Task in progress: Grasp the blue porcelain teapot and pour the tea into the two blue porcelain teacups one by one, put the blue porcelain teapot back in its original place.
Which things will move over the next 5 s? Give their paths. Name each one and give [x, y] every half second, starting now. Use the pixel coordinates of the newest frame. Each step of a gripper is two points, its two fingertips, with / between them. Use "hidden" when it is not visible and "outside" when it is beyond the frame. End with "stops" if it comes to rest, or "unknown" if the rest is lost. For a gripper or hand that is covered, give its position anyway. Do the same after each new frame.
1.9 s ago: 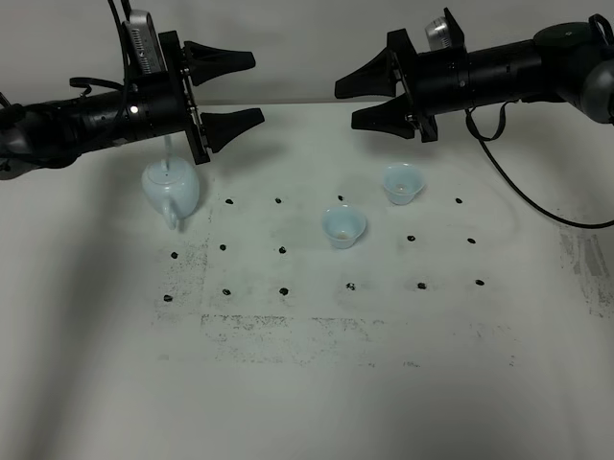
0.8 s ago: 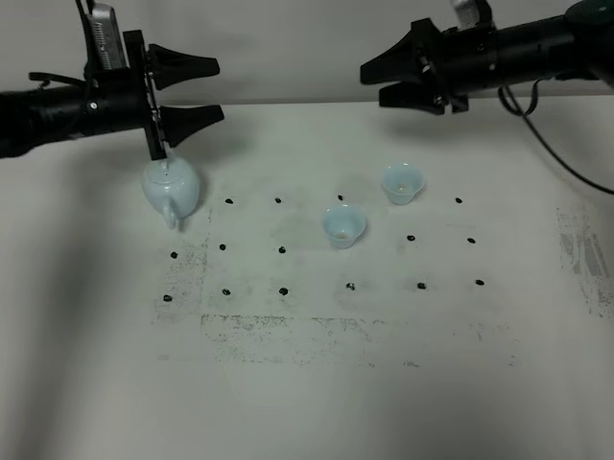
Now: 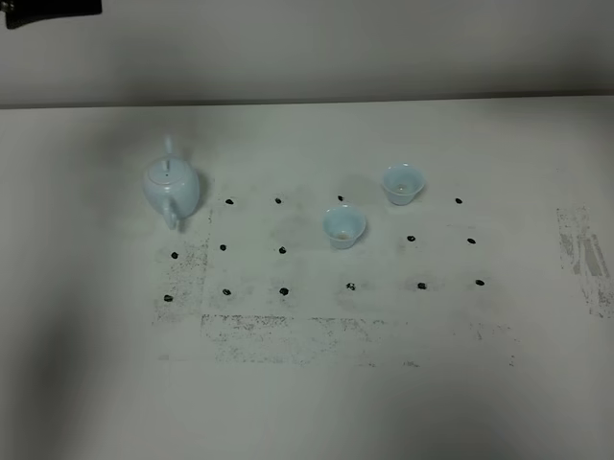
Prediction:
left gripper: [111, 0]/[101, 5] [78, 0]/[65, 0] [77, 0]/[63, 0] [77, 0]/[63, 0] [77, 0]/[63, 0] [77, 0]/[63, 0] [77, 0]/[63, 0] [77, 0]/[63, 0] [77, 0]/[63, 0] [77, 0]/[63, 0] [123, 50]/[126, 58]

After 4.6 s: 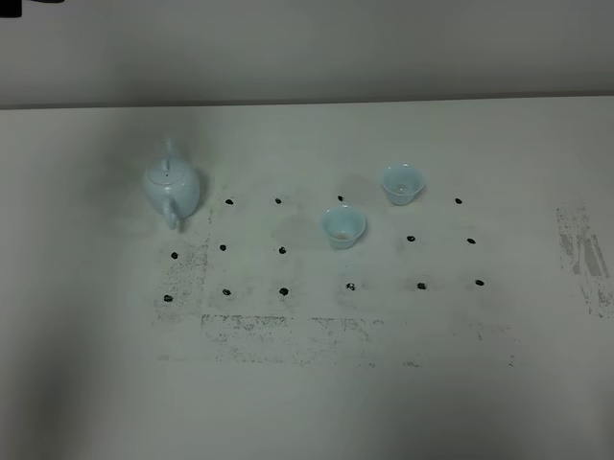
left gripper: [77, 0]/[63, 0] [135, 63]/[141, 72] [193, 126]/[219, 144] [235, 178]/[276, 204] [211, 186]/[248, 211] [197, 190]/[232, 214] [183, 193]/[216, 217] [168, 195]/[200, 219] [170, 197]/[203, 219] [175, 199]/[210, 223] [161, 202]/[196, 226]

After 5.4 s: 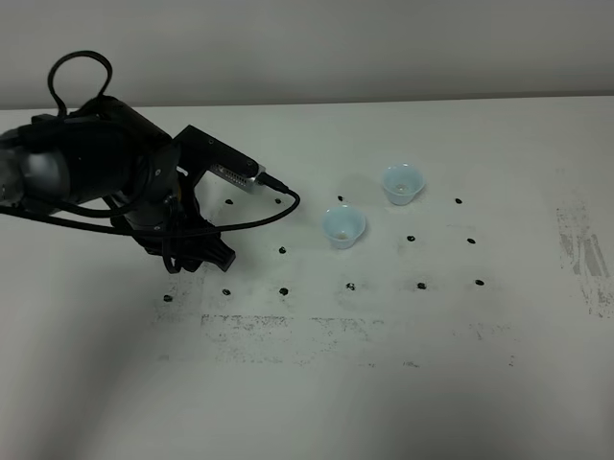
left gripper: [165, 207]/[199, 230] [148, 206]/[181, 226] [149, 207]/[182, 228] [146, 204]/[179, 225] [144, 200]/[176, 221] [128, 200]/[163, 221] [87, 194]/[120, 221] [44, 195]/[77, 221] [41, 197]/[72, 222] [70, 194]/[98, 219] [105, 185]/[130, 208]

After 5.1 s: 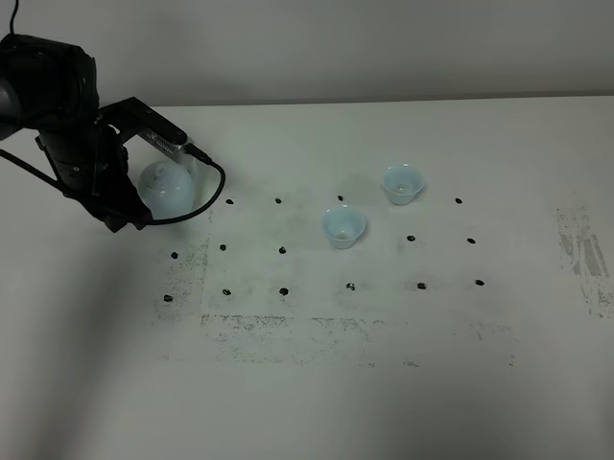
left gripper: [111, 186]/[136, 208] [125, 188]/[149, 208] [130, 189]/[153, 208] [134, 189]/[157, 208] [135, 189]/[158, 208] [135, 189]/[158, 208] [135, 189]/[158, 208] [137, 191]/[155, 207] [140, 194]/[152, 205] [142, 197]/[149, 203] [144, 198]/[149, 203]

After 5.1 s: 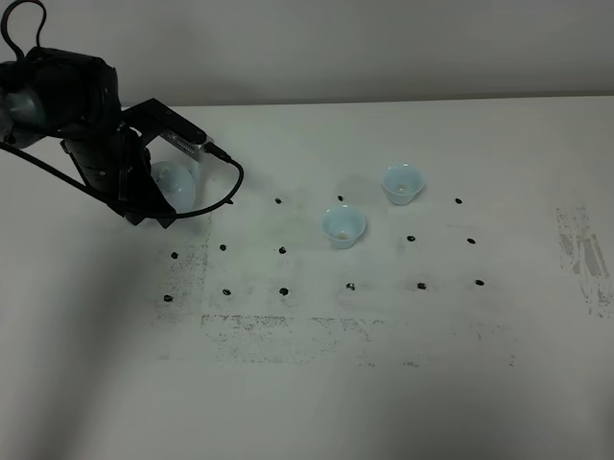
blue porcelain teapot: [168, 191] [168, 190] [171, 185] [172, 176] [177, 167] [198, 159] [234, 159] [258, 160] [276, 163] [282, 172] [277, 177]
left gripper: [145, 198]/[150, 203] [146, 198]/[150, 202] [149, 191]/[153, 196] [147, 180]/[152, 185] [147, 171]/[152, 176] [166, 161]/[170, 166] [198, 157]/[201, 163] [220, 156]/[222, 162] [238, 157]/[239, 163] [245, 162]/[245, 168] [242, 162]/[241, 167]

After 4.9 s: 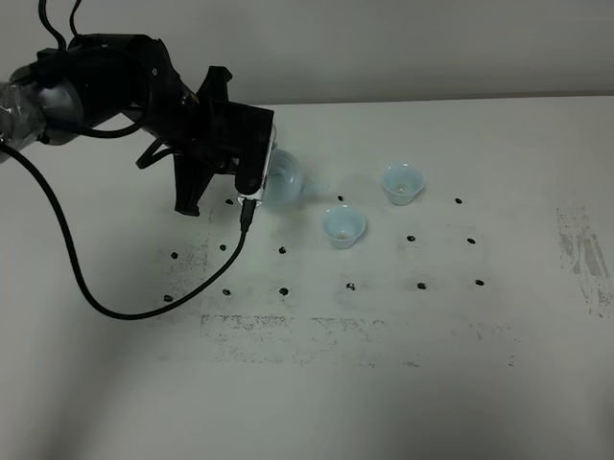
blue porcelain teapot: [276, 177] [281, 178] [288, 175] stops
left gripper: [241, 162]/[240, 168] [247, 160]/[245, 166] [255, 156]/[253, 162] [257, 155]/[255, 161] [262, 156]/[259, 161] stops

